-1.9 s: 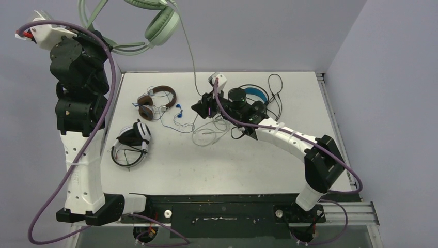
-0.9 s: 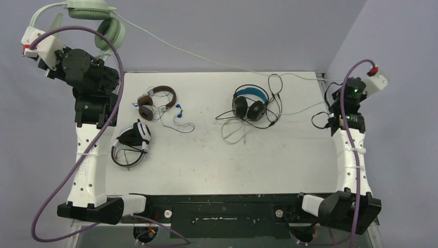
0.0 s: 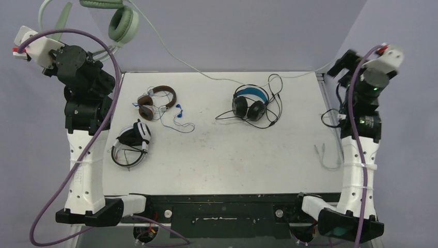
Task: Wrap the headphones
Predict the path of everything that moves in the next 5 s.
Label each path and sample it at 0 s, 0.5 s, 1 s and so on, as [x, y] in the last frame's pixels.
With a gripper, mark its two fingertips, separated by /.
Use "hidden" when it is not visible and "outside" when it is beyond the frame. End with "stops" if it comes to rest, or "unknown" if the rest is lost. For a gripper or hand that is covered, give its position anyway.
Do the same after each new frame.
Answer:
mint green headphones with cable: [99, 23] [156, 28] [189, 63] [211, 105] [219, 138] stops
robot's left gripper: [57, 51]/[59, 48] [119, 40]/[121, 38] [155, 56]/[156, 55] [184, 119]/[185, 118] [191, 143]/[192, 142] [190, 147]/[191, 146] [190, 147]/[192, 146] [190, 146]/[191, 145] [188, 145]/[196, 142] [185, 142]/[200, 138] [187, 142]/[199, 139]
robot's right gripper: [339, 60]/[365, 72] [239, 96]/[257, 89] [220, 90]/[236, 76] [244, 111]/[264, 105] [247, 128]/[267, 125] [231, 137]/[248, 134] [236, 129]/[243, 130] [237, 128]/[239, 128] stops

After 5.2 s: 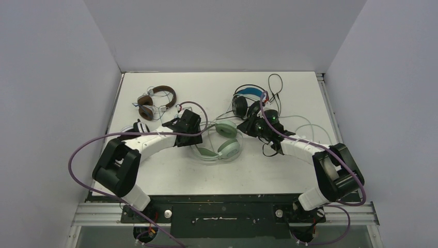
mint green headphones with cable: [219, 141] [218, 140] [216, 137] [205, 108] [206, 96] [205, 91] [207, 92] [209, 94] [213, 95] [199, 87] [186, 79]
robot's left gripper: [187, 143]/[199, 141] [190, 142]/[191, 142] [189, 140]/[191, 139] [176, 120]/[178, 120] [177, 103]/[179, 102] [181, 98]/[182, 98] [189, 103]/[190, 102] [195, 105]/[196, 104] [208, 109]/[209, 109] [211, 97]/[211, 96] [167, 85]/[168, 84]
robot's right gripper: [238, 127]/[240, 127] [238, 127]/[239, 128] [240, 123]/[250, 122] [249, 133]/[263, 127] [232, 143]/[244, 129] [220, 129]/[233, 112] [213, 111]/[220, 100] [214, 100]/[216, 98] [208, 107]/[209, 106] [202, 126]/[203, 125] [196, 147]/[197, 145]

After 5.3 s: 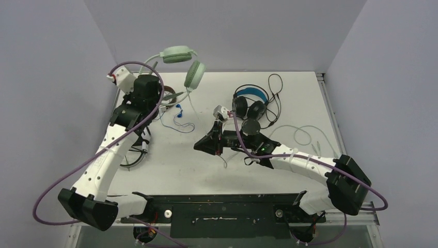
mint green headphones with cable: [177, 74] [192, 101] [206, 128] [210, 139] [217, 144] [224, 139] [221, 114] [210, 92] [197, 84] [198, 98] [199, 114]
robot's left gripper: [148, 94]/[149, 93] [163, 115]/[165, 115] [174, 114]/[176, 115] [184, 122]/[185, 124] [192, 126]/[194, 127] [202, 121]/[204, 121] [201, 105]/[202, 105] [189, 94]/[191, 94] [166, 96]/[167, 95] [159, 112]/[161, 111] [163, 114]/[165, 114]
robot's right gripper: [194, 147]/[194, 145] [203, 131]/[203, 130] [222, 121]/[223, 120] [230, 114]/[232, 112] [233, 119]/[236, 116] [229, 122]/[233, 116] [222, 133]/[224, 131] [205, 152]/[206, 149] [197, 154]/[197, 153] [198, 149]/[198, 148] [218, 128]/[219, 127]

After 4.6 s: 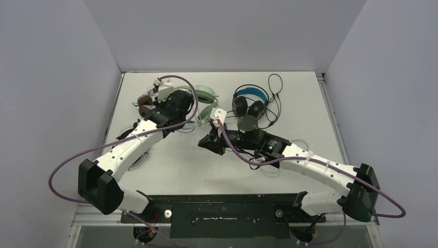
mint green headphones with cable: [200, 103] [198, 118] [213, 133] [222, 143] [226, 136] [227, 115] [213, 86] [196, 94] [197, 117] [207, 129] [211, 134]
robot's left gripper: [162, 111]/[163, 111] [164, 112]/[166, 113] [185, 117]/[187, 118] [194, 126]/[196, 127] [202, 122]/[204, 123] [198, 109]/[199, 109] [182, 94]/[183, 93] [156, 100]/[158, 99] [162, 107]/[164, 107] [179, 115]/[181, 116] [181, 119]/[183, 120]
robot's right gripper: [199, 143]/[199, 142] [221, 126]/[221, 125] [229, 113]/[230, 112] [240, 113]/[242, 112] [235, 121]/[237, 119] [229, 124]/[230, 122] [210, 152]/[211, 151] [203, 144]/[203, 143] [214, 131]/[215, 129] [227, 121]/[229, 119] [238, 111]/[240, 109]

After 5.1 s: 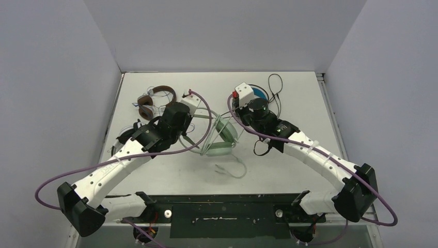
mint green headphones with cable: [212, 135] [207, 137] [211, 142] [223, 138] [228, 125] [230, 107] [204, 81] [194, 86] [197, 112] [204, 128] [211, 136]
robot's left gripper: [181, 120]/[183, 120] [175, 119]/[177, 120] [182, 123]/[183, 125] [193, 120]/[195, 120] [199, 111]/[201, 112] [197, 95]/[199, 95] [173, 86]/[174, 85] [162, 98]/[164, 97] [162, 111]/[164, 111] [170, 115]/[172, 115] [182, 122]/[184, 123]
robot's right gripper: [240, 110]/[243, 108] [241, 110]/[243, 109] [240, 107]/[241, 106] [234, 117]/[236, 115] [227, 119]/[231, 114] [219, 130]/[221, 128] [202, 159]/[202, 158] [191, 151]/[192, 150] [207, 135]/[208, 134] [219, 128]/[220, 126] [222, 121]/[224, 119]

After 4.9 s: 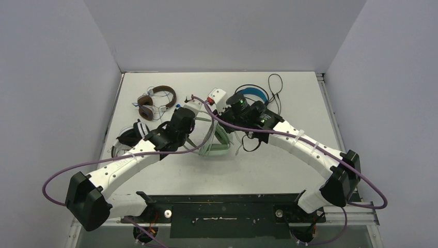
mint green headphones with cable: [211, 136] [213, 138] [214, 140] [217, 142] [216, 140] [218, 132] [220, 125] [219, 117] stops
robot's left gripper: [181, 121]/[183, 122] [185, 123]/[187, 124] [185, 124]/[187, 125] [189, 127]/[191, 128] [189, 125]/[191, 126] [190, 117]/[192, 118] [190, 113]/[192, 114] [188, 107]/[190, 108] stops
robot's right gripper: [220, 123]/[222, 120] [228, 120]/[235, 114] [239, 115]/[242, 114] [239, 110]/[240, 109] [237, 119]/[241, 116] [236, 118]/[241, 114] [237, 115]/[247, 107] [243, 122]/[257, 114] [240, 130]/[254, 119] [237, 120]/[249, 110] [237, 114]/[241, 111]

